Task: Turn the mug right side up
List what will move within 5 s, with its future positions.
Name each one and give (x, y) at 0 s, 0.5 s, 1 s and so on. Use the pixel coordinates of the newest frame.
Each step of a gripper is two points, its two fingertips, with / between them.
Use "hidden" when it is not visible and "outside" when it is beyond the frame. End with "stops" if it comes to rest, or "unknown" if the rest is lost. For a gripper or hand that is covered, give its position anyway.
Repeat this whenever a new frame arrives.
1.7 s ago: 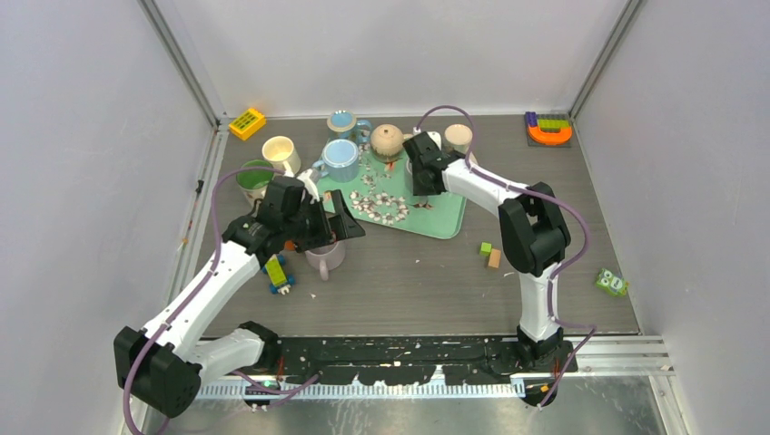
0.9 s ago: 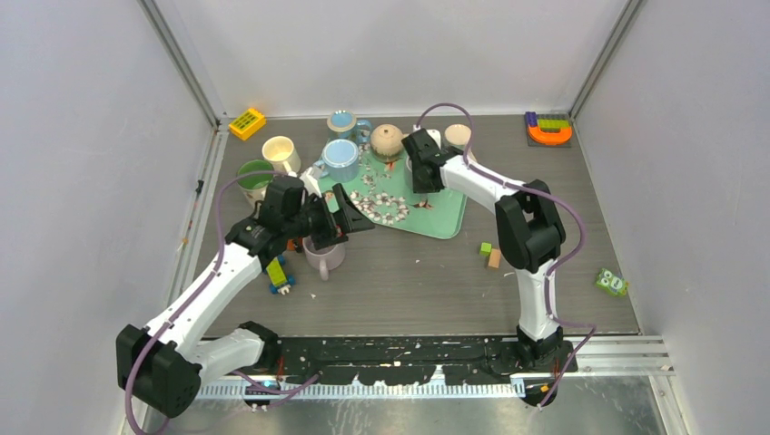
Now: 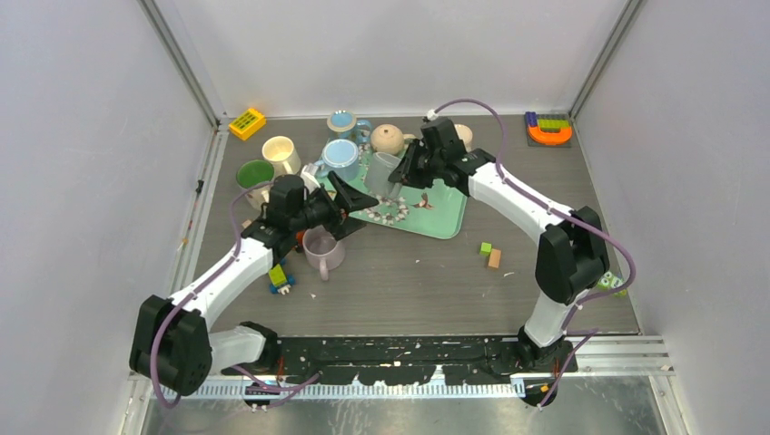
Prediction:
grey-green mug: (383, 175) (377, 169) (371, 163) (367, 160) (367, 161) (368, 161) (369, 178) (379, 209) (380, 254) (372, 259) (366, 259)
robot's left gripper: (365, 222)/(376, 201) (373, 210)/(377, 191) (374, 201)/(374, 183) (375, 191)/(373, 178) (373, 185)/(372, 178) (370, 184)/(371, 180) (364, 196)/(366, 193) (367, 224)/(371, 222) (365, 263)/(370, 264) (357, 272)/(363, 273) (354, 269)/(360, 271)
robot's right gripper: (391, 179)/(397, 181) (385, 180)/(388, 185) (381, 174)/(383, 179) (375, 171)/(377, 177) (377, 176)/(377, 181) (376, 176)/(376, 182) (388, 180)/(398, 199) (426, 174)/(452, 193) (445, 174)/(471, 194) stops

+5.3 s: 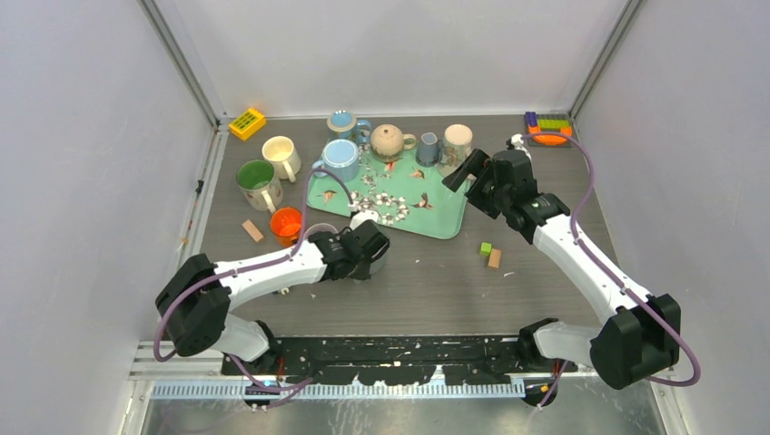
tall cream patterned mug: (457, 147) (457, 147) (457, 147) (457, 147) (456, 148) (455, 152) (452, 158) (451, 160) stops
robot's left gripper: (356, 267)/(361, 268) (353, 265)/(362, 266) (347, 247)/(374, 252) (330, 228)/(366, 231) (323, 226)/(358, 229) (325, 230)/(359, 233) (327, 233)/(361, 236) (327, 234)/(361, 237) (328, 235)/(361, 236) (328, 235)/(362, 237) (335, 239)/(367, 236)
robot's right gripper: (445, 181)/(472, 200) (447, 186)/(475, 203) (447, 183)/(478, 196) (449, 167)/(481, 170) (450, 170)/(480, 167) (441, 173)/(471, 169) (435, 177)/(463, 174) (445, 163)/(465, 164) (447, 166)/(460, 167) (450, 167)/(456, 168) (449, 171)/(456, 172)

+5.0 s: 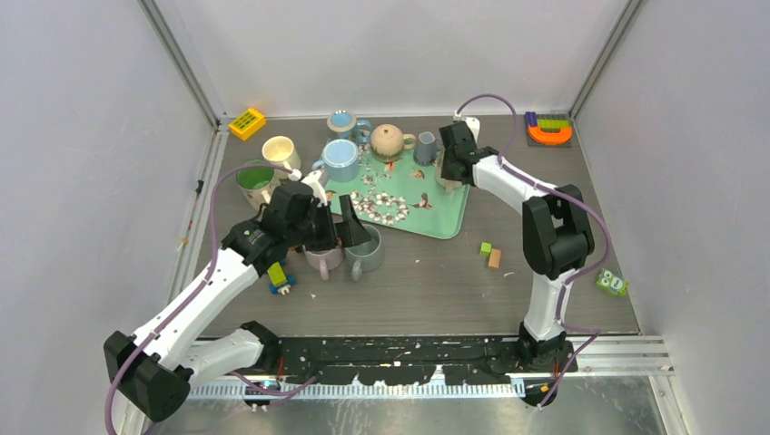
tall cream patterned mug: (450, 165) (428, 157) (407, 149) (395, 143) (383, 136) (379, 136) (380, 140) (393, 159) (406, 179) (411, 211) (411, 243)
robot's left gripper: (338, 240)/(369, 235) (363, 229)/(384, 212) (383, 201)/(391, 176) (379, 180)/(374, 154) (375, 163)/(370, 150) (374, 160)/(372, 155) (372, 162)/(372, 157) (370, 158)/(373, 154) (387, 179)/(391, 178) (399, 222)/(404, 223) (393, 254)/(399, 256)
robot's right gripper: (449, 173)/(456, 173) (442, 171)/(449, 173) (407, 163)/(413, 166) (386, 157)/(390, 161) (377, 154)/(379, 158) (376, 152)/(377, 156) (373, 154)/(379, 165) (382, 159)/(396, 175) (436, 155)/(463, 171) (473, 157)/(498, 180) (466, 165)/(489, 188)

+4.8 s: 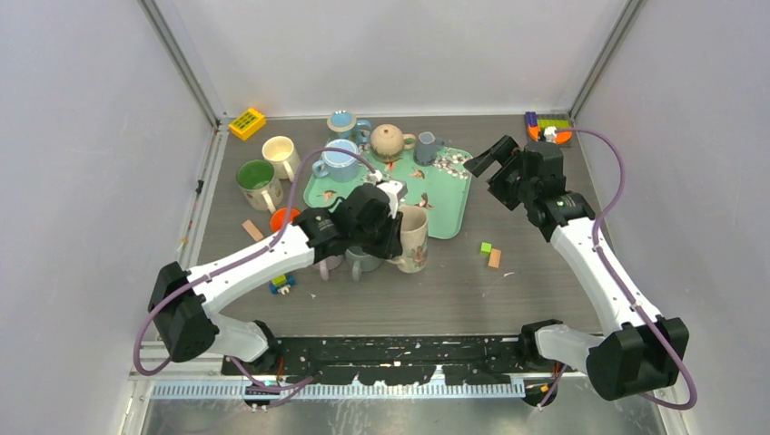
small blue-grey mug: (426, 148) (426, 148) (426, 148) (426, 148) (426, 148) (426, 148) (426, 148) (426, 148) (423, 153) (419, 161) (416, 167)
robot's left gripper: (395, 247)/(401, 249) (396, 259)/(402, 262) (396, 262)/(401, 266) (387, 261)/(393, 264) (379, 258)/(394, 267) (361, 245)/(396, 262) (335, 233)/(373, 246) (328, 237)/(367, 249) (333, 239)/(372, 251) stops
robot's right gripper: (467, 164)/(490, 188) (465, 166)/(488, 189) (463, 169)/(486, 192) (456, 172)/(479, 195) (454, 176)/(477, 197) (440, 163)/(467, 177) (421, 135)/(449, 140) (408, 122)/(433, 126) (406, 141)/(429, 146) (407, 155)/(430, 163) (396, 173)/(424, 172)

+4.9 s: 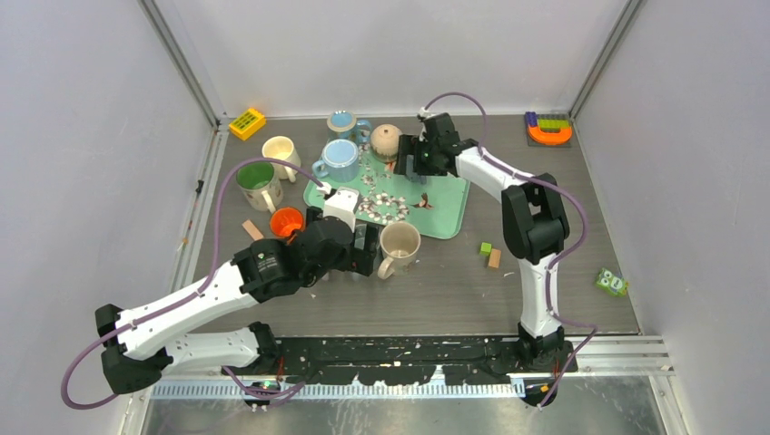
small blue-grey mug: (416, 167) (415, 168) (416, 166) (418, 163) (419, 157) (411, 122) (392, 130) (378, 135) (378, 134) (375, 136) (374, 139)
robot's left gripper: (338, 238)/(376, 250) (338, 237)/(377, 250) (338, 238)/(376, 250) (338, 238)/(376, 249) (340, 234)/(375, 235) (350, 207)/(374, 195) (371, 195)/(380, 175) (375, 176)/(376, 161) (376, 170)/(375, 160) stops
robot's right gripper: (396, 171)/(424, 172) (412, 168)/(430, 167) (416, 171)/(428, 170) (420, 171)/(424, 171) (421, 168)/(426, 168) (411, 134)/(416, 135) (389, 148)/(391, 151) (374, 147)/(375, 151) (374, 147)/(374, 150) (372, 151)/(372, 155) (371, 154)/(371, 158)

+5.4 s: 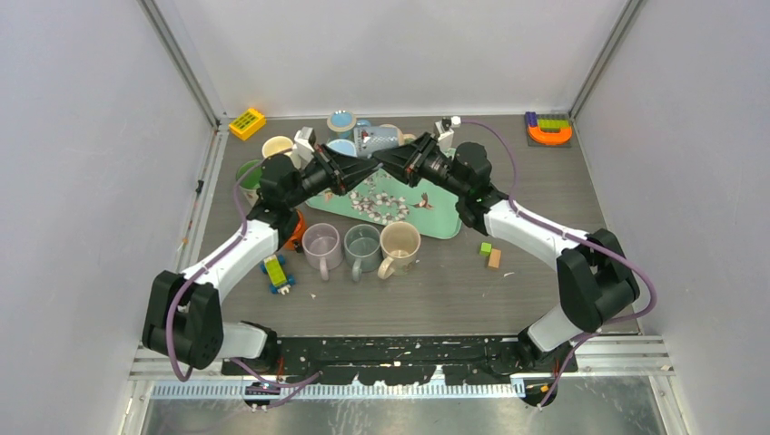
small blue-grey mug: (375, 141) (375, 133) (393, 145) (425, 189) (448, 249) (441, 273) hidden hidden hidden hidden (427, 279)
robot's left gripper: (376, 164)/(376, 162) (371, 158)/(372, 156) (379, 165)/(381, 164) (420, 211)/(422, 211) (436, 268)/(439, 270) (413, 293)/(416, 296) (415, 289)/(417, 291) (411, 293)/(413, 295) (410, 290)/(417, 297) (406, 280)/(422, 294) (375, 239)/(403, 252)
robot's right gripper: (373, 156)/(373, 160) (370, 152)/(373, 167) (410, 152)/(426, 169) (491, 137)/(518, 153) (504, 137)/(535, 154) (486, 139)/(519, 155) (481, 140)/(513, 156) (480, 141)/(512, 157) (476, 142)/(508, 157) (467, 143)/(500, 158) (433, 140)/(469, 150)

